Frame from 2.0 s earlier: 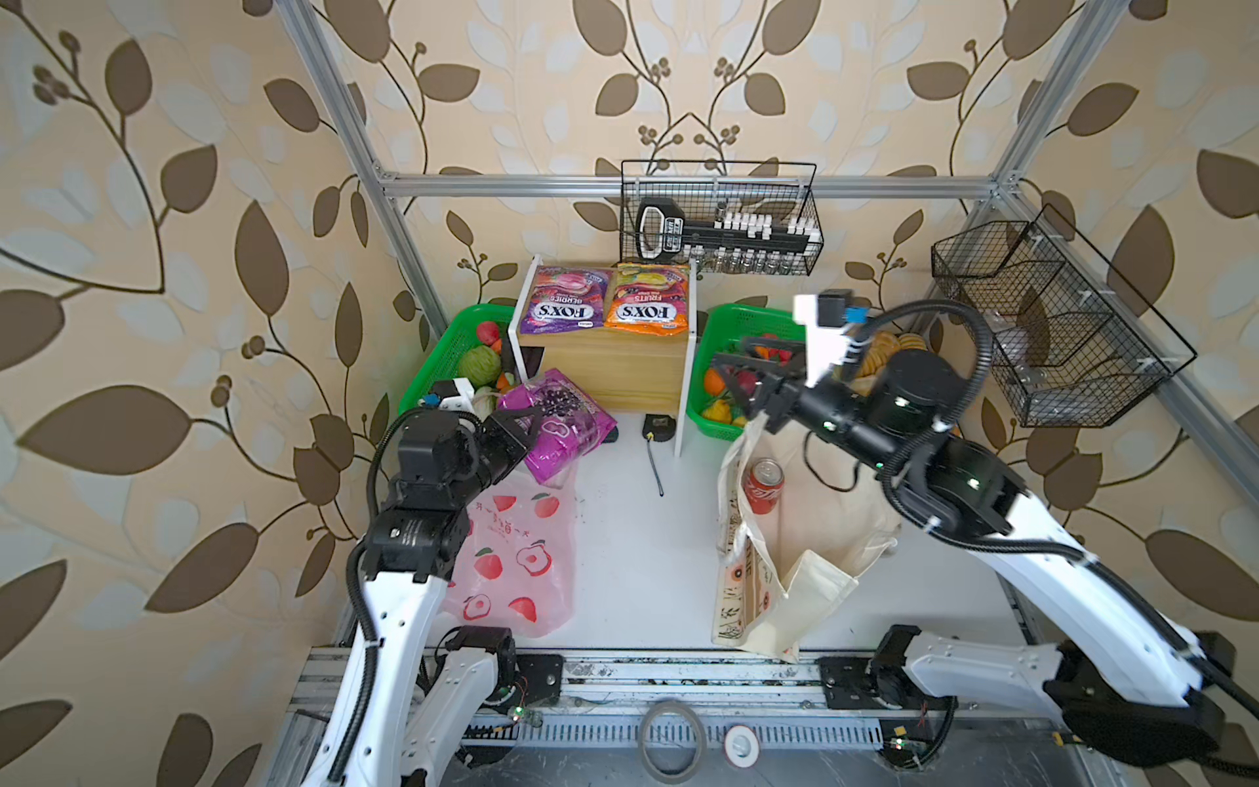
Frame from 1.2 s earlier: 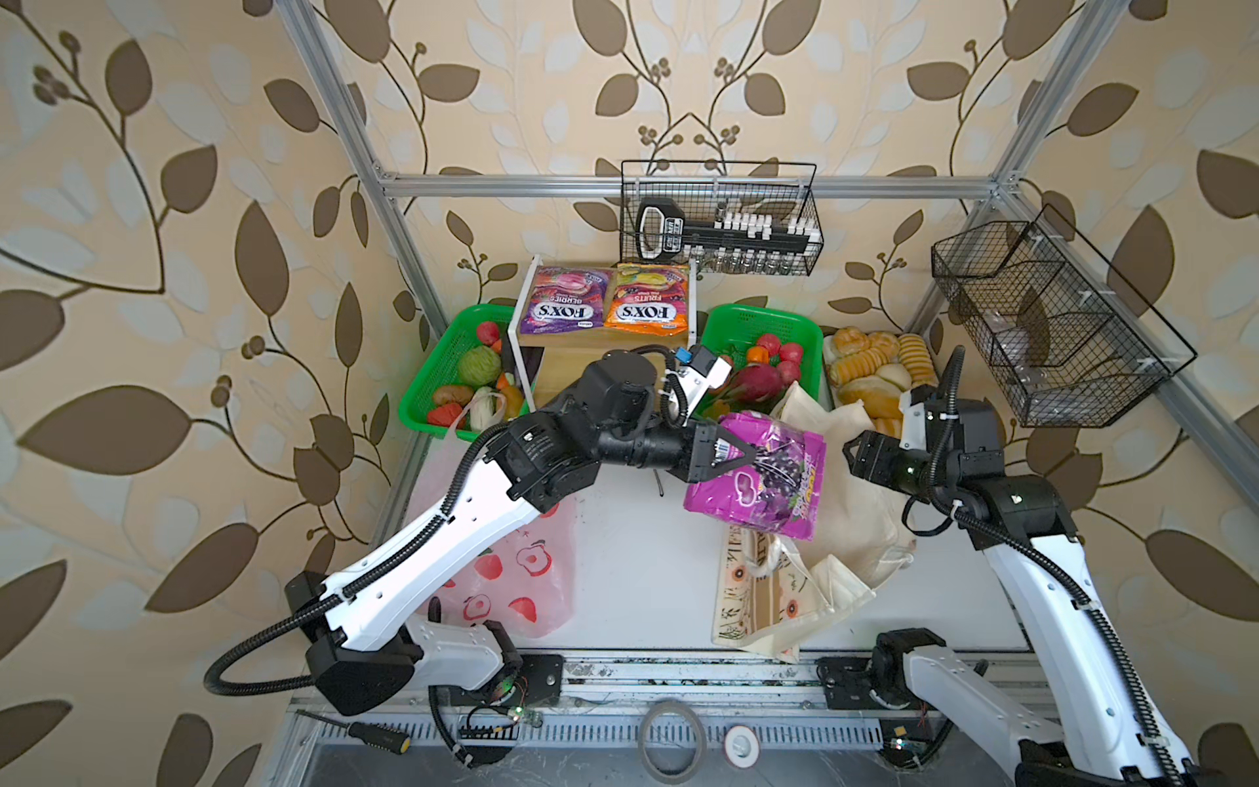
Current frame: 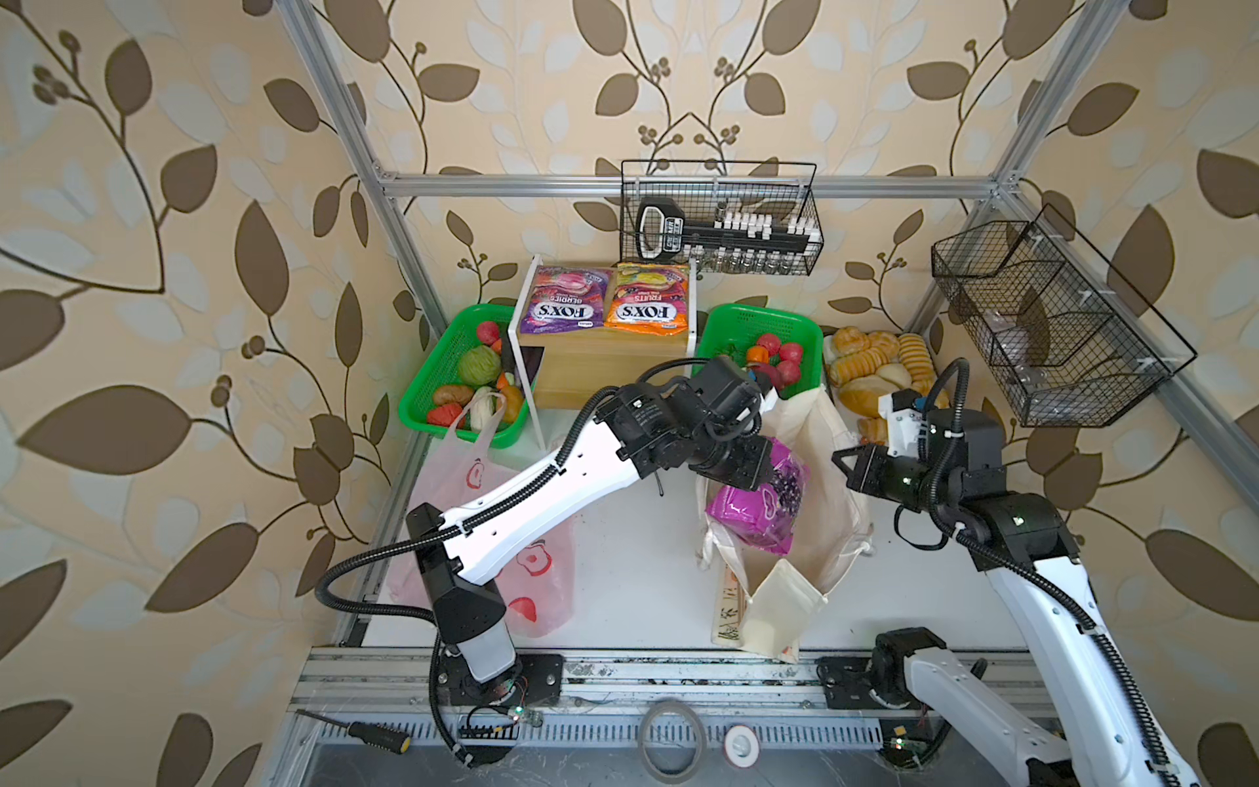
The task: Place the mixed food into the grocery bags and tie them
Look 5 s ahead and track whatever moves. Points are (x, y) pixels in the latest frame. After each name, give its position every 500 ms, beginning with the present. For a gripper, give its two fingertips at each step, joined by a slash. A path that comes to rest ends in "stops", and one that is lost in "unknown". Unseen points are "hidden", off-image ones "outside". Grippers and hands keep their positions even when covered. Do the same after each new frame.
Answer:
magenta grape snack pouch: (757, 494) (763, 527) (773, 545) stops
orange Fox's candy bag: (649, 299) (649, 299) (649, 299) (649, 299) (649, 299) (649, 299) (649, 299) (649, 299) (649, 299) (637, 315) (637, 325)
robot's left gripper: (764, 473)/(771, 475) (774, 509)/(781, 511) (786, 531)/(796, 534) (772, 548)/(801, 558) (774, 519)/(813, 535) (665, 407)/(705, 413) (607, 322)/(635, 310) (606, 333)/(626, 320) (615, 328)/(623, 321) (611, 338)/(612, 338) (605, 359)/(616, 346)
robot's right gripper: (835, 457)/(836, 457) (821, 454)/(822, 454) (822, 453)/(823, 453) (824, 452)/(826, 452) (825, 452)/(826, 452) (818, 437)/(844, 444) (833, 421)/(863, 427) (838, 417)/(868, 422) stops

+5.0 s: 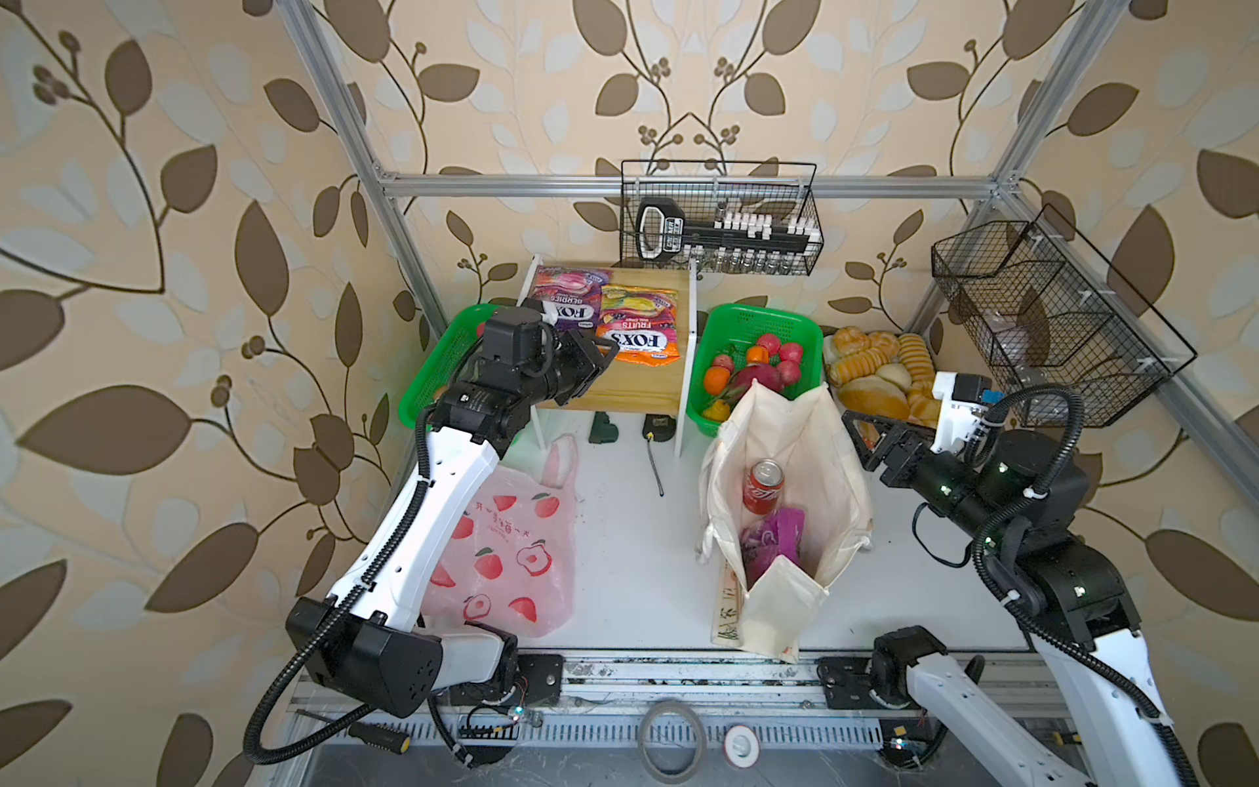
magenta grape snack pouch: (771, 545) (771, 545) (771, 545) (771, 545) (771, 545) (770, 545) (768, 547) (775, 539) (777, 537) (777, 539) (797, 542)
orange Fox's candy bag: (637, 325) (636, 330) (634, 339) (646, 378) (714, 449) (778, 504) (787, 520) (809, 533) (814, 535) (813, 537) (833, 542)
cream canvas tote bag: (785, 517) (785, 517) (785, 517) (785, 517) (785, 517) (785, 517) (785, 517) (796, 517) (799, 517) (805, 516) (829, 512)
red soda can: (763, 486) (763, 486) (763, 486) (763, 486) (763, 486) (763, 486) hidden (763, 486) (763, 486) (766, 485) (800, 500)
robot's left gripper: (605, 359)/(616, 346) (610, 350)/(624, 330) (622, 356)/(623, 354) (609, 360)/(610, 359) (732, 445)/(734, 444) (787, 472)/(789, 472) (790, 493)/(794, 492) (719, 464)/(752, 468) (682, 469)/(717, 463) (739, 475)/(753, 471) (788, 487)/(789, 487)
robot's right gripper: (845, 414)/(873, 420) (846, 415)/(874, 420) (847, 415)/(874, 421) (848, 417)/(876, 424) (841, 435)/(875, 446) (838, 447)/(873, 460) (837, 454)/(872, 467) (832, 455)/(866, 468) (830, 463)/(863, 475) (848, 469)/(850, 469) (898, 456)/(899, 456)

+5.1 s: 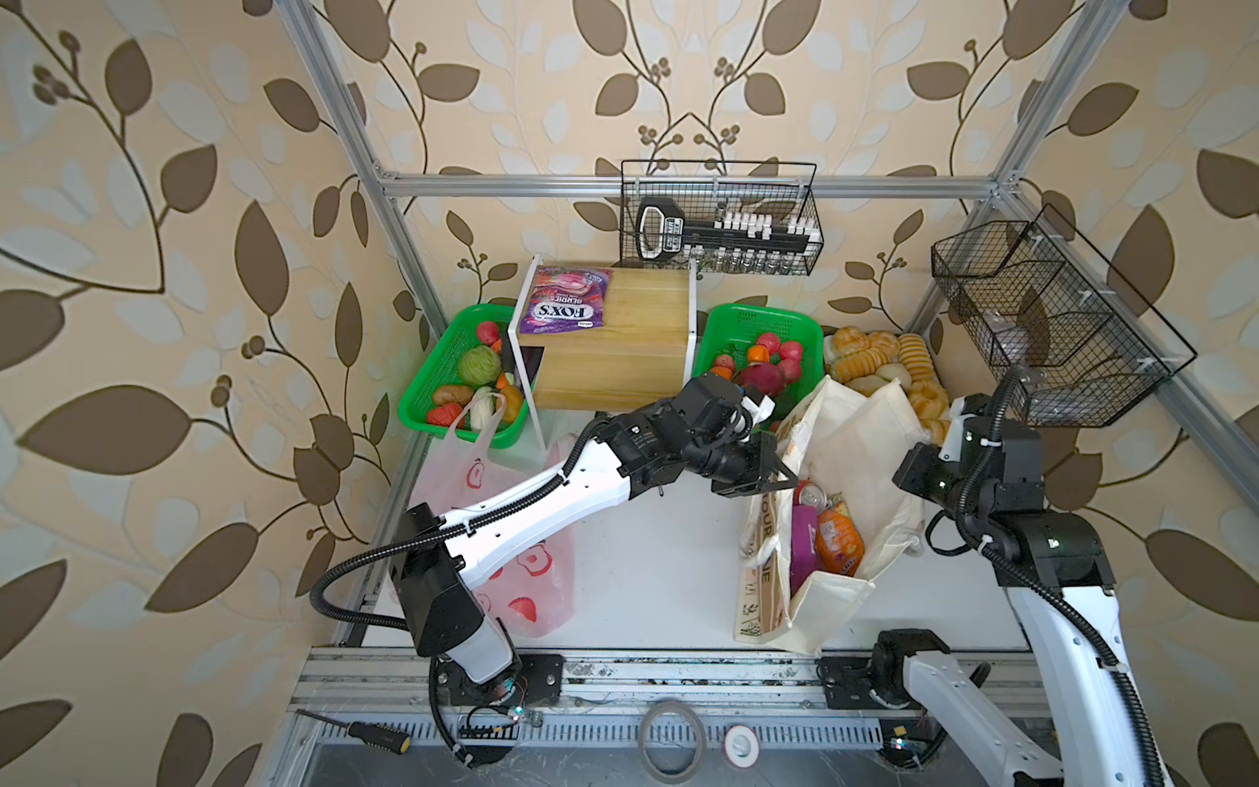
magenta grape snack pouch: (803, 543) (850, 537) (883, 535) (895, 529) (897, 527) (897, 527) (901, 527) hidden hidden hidden hidden
orange Fox's candy bag: (838, 543) (881, 537) (909, 527) (921, 530) (921, 527) (921, 527) (921, 527) (923, 527) hidden hidden (954, 512)
cream canvas tote bag: (834, 512) (879, 506) (907, 496) (921, 499) (923, 500) (923, 500) (923, 500) (924, 499) (935, 497) (952, 496) (954, 496)
red soda can: (809, 504) (854, 502) (883, 495) (895, 494) (897, 494) (897, 494) hidden hidden hidden hidden hidden
robot's left gripper: (795, 483)/(796, 483) (845, 479)/(846, 478) (885, 469)/(887, 468) (899, 461)/(900, 460) (889, 468)/(898, 463) (856, 468)/(881, 461) (785, 476)/(808, 471) (807, 551)/(821, 548) (850, 547)/(857, 545) (871, 557)/(885, 554) (840, 527)/(862, 527)
robot's right gripper: (910, 454)/(912, 455) (955, 440)/(956, 441) (976, 428)/(978, 429) (982, 408)/(993, 412) (946, 386)/(980, 398) (869, 428)/(903, 438) (847, 461)/(872, 465) (862, 463)/(874, 465) (880, 465)/(888, 466) (896, 464)/(918, 469) (893, 426)/(928, 433)

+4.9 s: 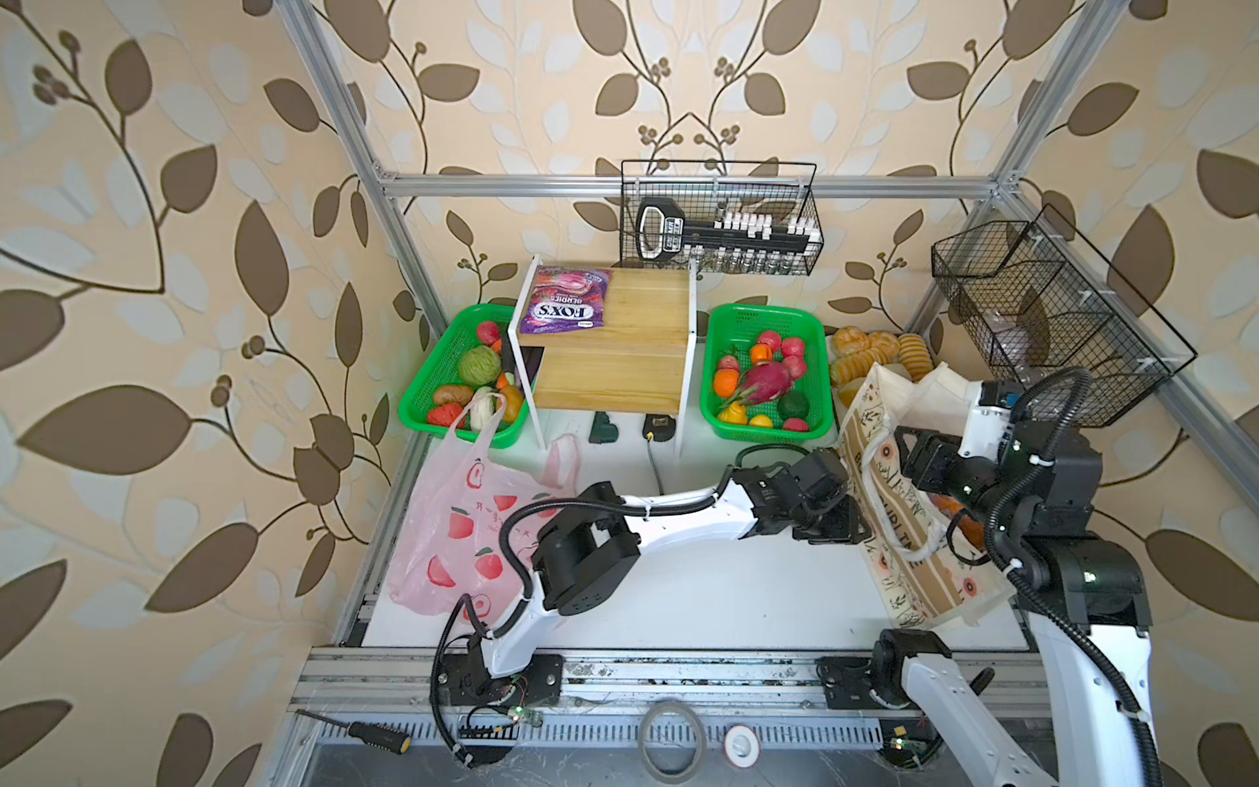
pink fruit-print plastic bag: (486, 535) (486, 535) (486, 535) (486, 536) (535, 556) (595, 580) (633, 596) (637, 590) (630, 577) (623, 566) (634, 559)
robot's left gripper: (849, 532)/(871, 532) (692, 473)/(714, 469) (514, 507)/(557, 478) (501, 534)/(529, 511) (548, 530)/(549, 529) (630, 585)/(631, 585) (643, 589)/(644, 589) (645, 578)/(646, 578) (631, 558)/(631, 559) (626, 553)/(627, 554) (617, 510)/(654, 524)
robot's right gripper: (897, 430)/(935, 439) (792, 446)/(809, 440) (662, 523)/(687, 504) (654, 519)/(682, 500) (688, 496)/(719, 483) (727, 481)/(755, 481) (704, 506)/(733, 507) (734, 465)/(762, 468) (735, 499)/(755, 464) (741, 490)/(741, 488) (733, 467)/(734, 466)

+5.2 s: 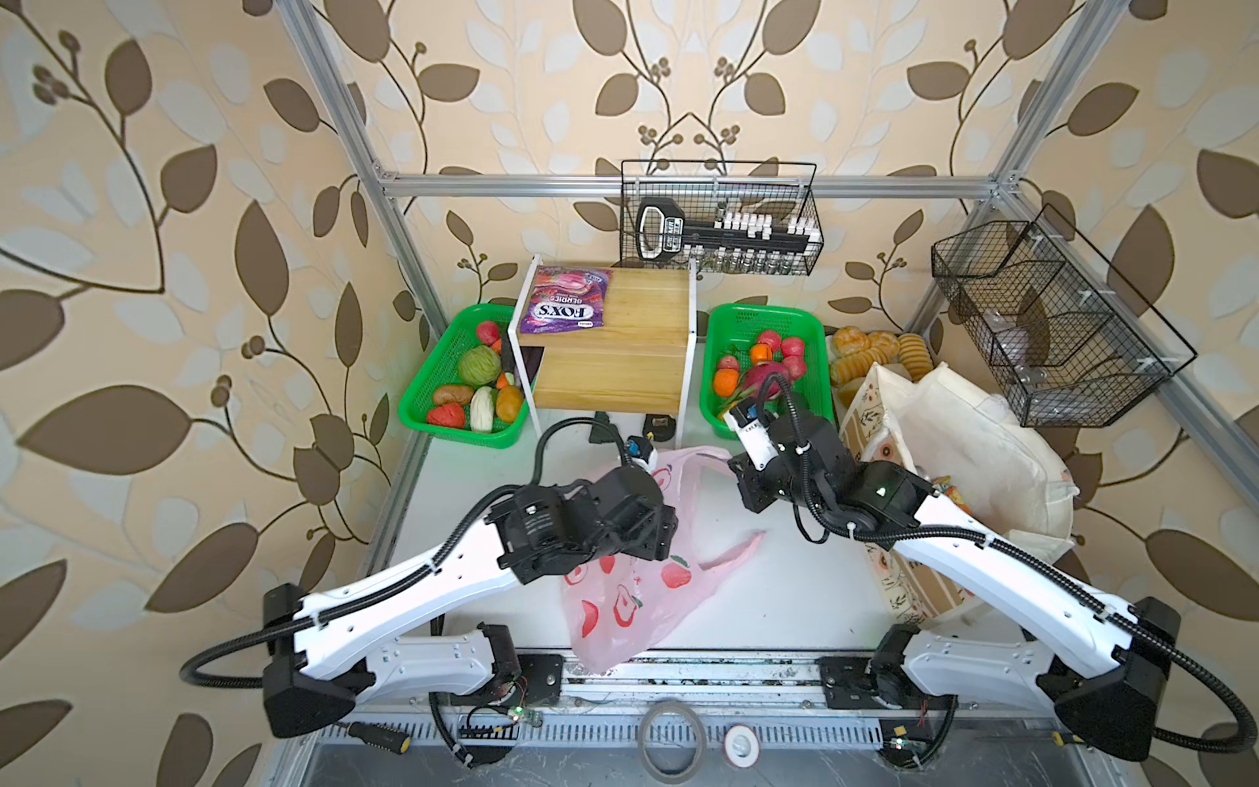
pink fruit-print plastic bag: (637, 557) (644, 553) (655, 544) (661, 539) (659, 533) (654, 524) (646, 529) (652, 531) (652, 530) (655, 525) (660, 519)
pink dragon fruit: (761, 384) (761, 384) (761, 384) (761, 384) (761, 384) (761, 384) (761, 384) (761, 384) (762, 378) (765, 351) (771, 385)
robot's left gripper: (633, 514)/(675, 525) (664, 514)/(711, 523) (664, 511)/(703, 522) (675, 514)/(683, 517) (640, 497)/(641, 497) (630, 500)/(631, 500) (630, 503)/(631, 503) (635, 504)/(636, 504) (635, 499)/(635, 499) (633, 494)/(634, 494) (629, 483)/(630, 482)
robot's right gripper: (731, 464)/(732, 464) (736, 465)/(737, 465) (754, 454)/(756, 454) (759, 454)/(761, 454) (744, 442)/(772, 438) (776, 405)/(805, 408) (753, 389)/(786, 402) (753, 370)/(785, 392) (748, 384)/(774, 402) (759, 345)/(782, 357) (781, 389)/(807, 395)

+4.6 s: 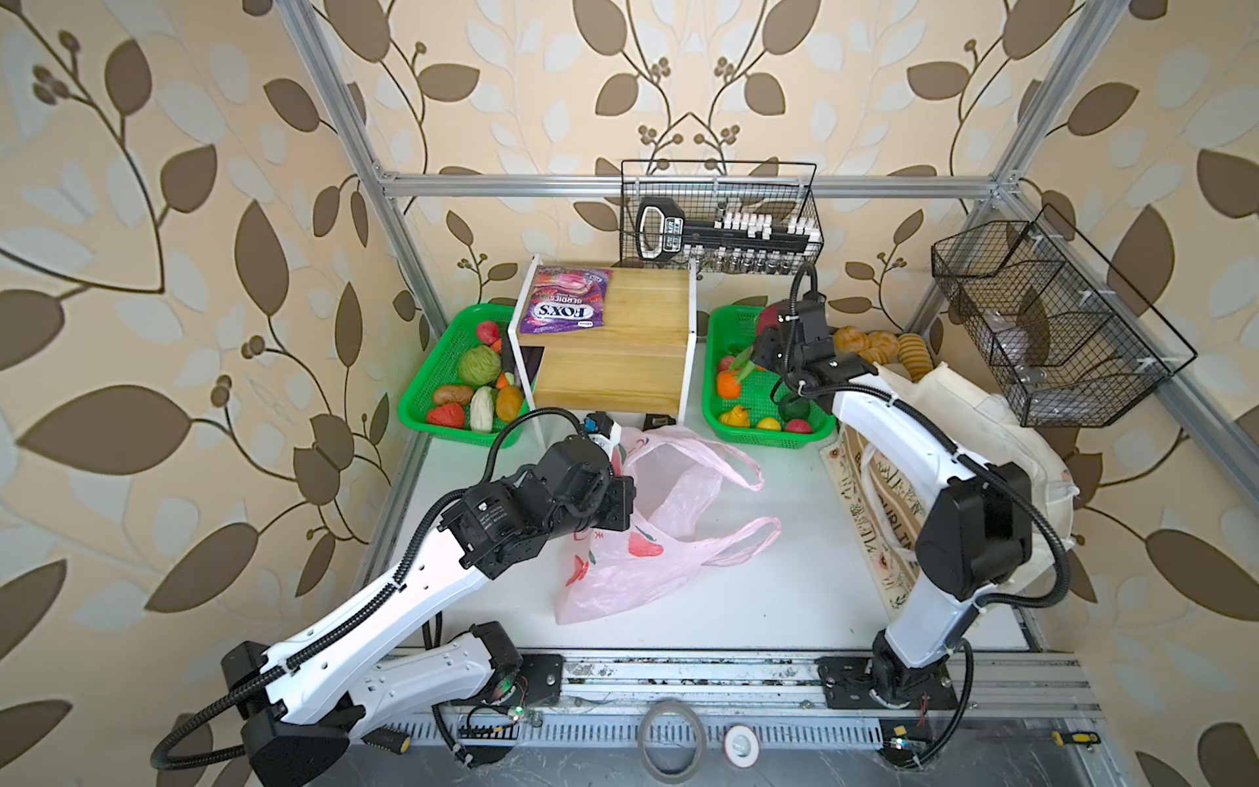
pink fruit-print plastic bag: (657, 523) (661, 518) (655, 518) (645, 518) (643, 517) (666, 517) (694, 519) (710, 519) (714, 521) (704, 521) (694, 521)
pink dragon fruit: (767, 336) (773, 397) (755, 456) (741, 492) (740, 508) (720, 508) (721, 491) (729, 474) (720, 474) (703, 493) (687, 512)
robot's left gripper: (632, 492)/(633, 492) (630, 481)/(631, 481) (641, 478)/(642, 478) (642, 478)/(643, 478) (640, 480)/(641, 480) (649, 480)/(650, 480) (680, 488)/(681, 488) (696, 490)/(697, 490) (698, 492)/(699, 492) (690, 489)/(690, 489) (638, 484)/(639, 484)
robot's right gripper: (760, 340)/(785, 352) (787, 400)/(813, 405) (738, 474)/(756, 470) (730, 508)/(747, 505) (734, 522)/(750, 521) (711, 533)/(723, 526) (705, 512)/(717, 509) (729, 482)/(748, 485) (713, 489)/(743, 489) (717, 487)/(749, 484) (713, 491)/(737, 478)

